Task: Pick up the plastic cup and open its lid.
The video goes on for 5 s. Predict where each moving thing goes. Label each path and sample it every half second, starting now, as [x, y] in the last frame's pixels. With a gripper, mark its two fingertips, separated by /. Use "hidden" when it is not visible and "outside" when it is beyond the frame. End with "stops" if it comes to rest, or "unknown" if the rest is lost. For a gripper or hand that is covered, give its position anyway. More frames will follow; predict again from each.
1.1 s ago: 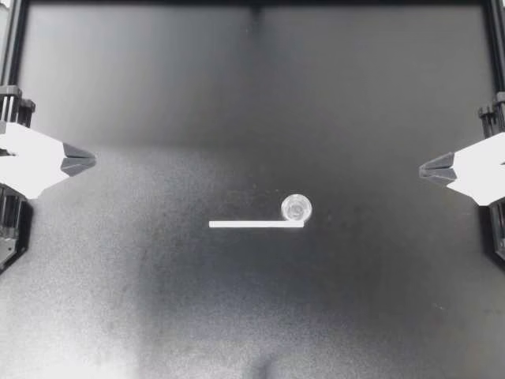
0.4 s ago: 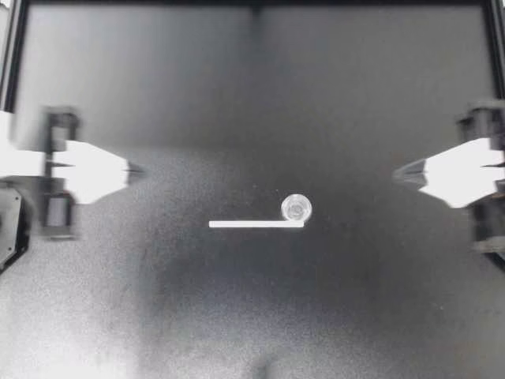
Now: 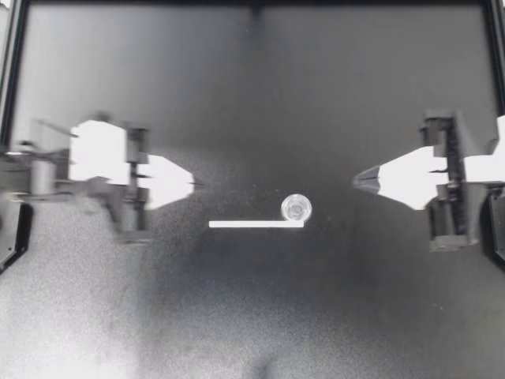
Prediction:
clear plastic cup: [296, 208] [296, 208] [296, 208] [295, 209] [292, 211] [291, 210] [289, 210] [290, 208] [275, 208] [242, 189] [244, 186]
clear plastic lid: [297, 208] [297, 208] [297, 208] [297, 209] [298, 210] [298, 210] [297, 210] [297, 208] [281, 208] [246, 187] [247, 184]
robot's left gripper: [196, 188]/[196, 189] [238, 180]/[238, 221] [262, 189]/[262, 228] [273, 192]/[273, 231] [279, 193]/[279, 231] [283, 193]/[284, 230] [287, 193]/[288, 230] [287, 204]/[287, 223] [270, 205]/[270, 225] [237, 189]/[236, 211] [240, 191]/[237, 212]
robot's right gripper: [362, 180]/[362, 180] [328, 194]/[328, 194] [304, 206]/[304, 206] [307, 202]/[307, 202] [310, 206]/[310, 206] [309, 209]/[309, 209] [305, 209]/[305, 209] [305, 209]/[305, 209] [297, 190]/[297, 190] [298, 206]/[296, 188] [290, 218]/[284, 185]

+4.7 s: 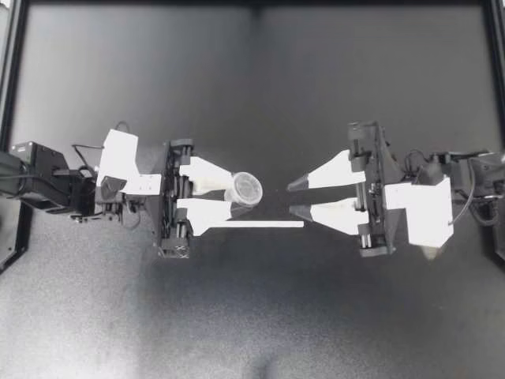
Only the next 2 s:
clear plastic lid: [247, 188] [248, 182] [253, 181] [253, 176] [252, 171]
robot's left gripper: [238, 191]/[236, 213] [239, 186]/[236, 208] [244, 186]/[241, 208] [245, 187]/[242, 209] [249, 197]/[245, 218]
robot's right gripper: [298, 218]/[292, 179] [285, 204]/[284, 173] [278, 201]/[279, 171] [273, 196]/[275, 165] [291, 181]/[300, 147]

